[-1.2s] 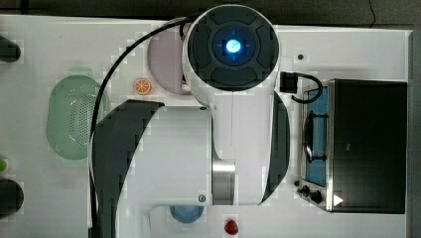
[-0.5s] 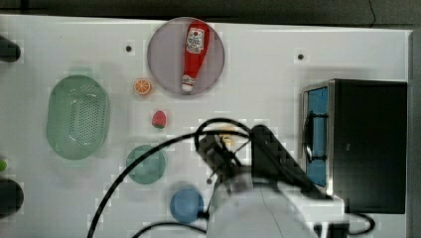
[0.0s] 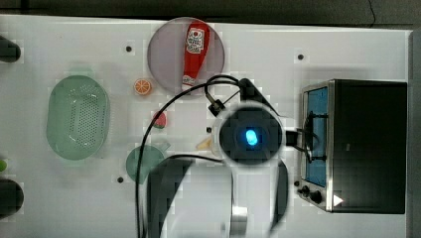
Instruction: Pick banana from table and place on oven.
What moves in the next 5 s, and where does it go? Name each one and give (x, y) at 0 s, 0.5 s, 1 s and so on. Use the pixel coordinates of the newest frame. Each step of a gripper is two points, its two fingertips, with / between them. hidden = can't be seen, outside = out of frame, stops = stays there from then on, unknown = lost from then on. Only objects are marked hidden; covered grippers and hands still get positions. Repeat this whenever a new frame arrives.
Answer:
peeled toy banana: (221, 140) (221, 140) (221, 140) (221, 140) (223, 145) (224, 147) (224, 131) (271, 140) (333, 158) (373, 162) hidden
gripper: (245, 147)/(221, 118) (235, 155)/(217, 132) (234, 153)/(217, 132) (232, 152)/(219, 136) (224, 141)/(216, 133) (228, 152)/(219, 142) (239, 143)/(226, 127) (277, 135)/(265, 119) (357, 154)/(345, 143) (402, 174)/(379, 156) (409, 170)/(377, 146)

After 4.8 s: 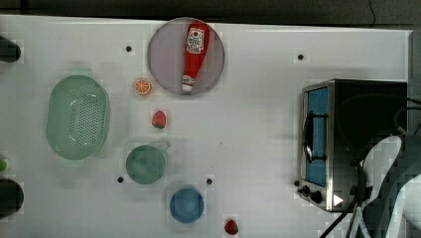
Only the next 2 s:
gripper: (410, 170)/(379, 146) (390, 159)/(356, 137) (313, 158)/(275, 125) (230, 166)/(191, 129) (247, 173)/(213, 134)

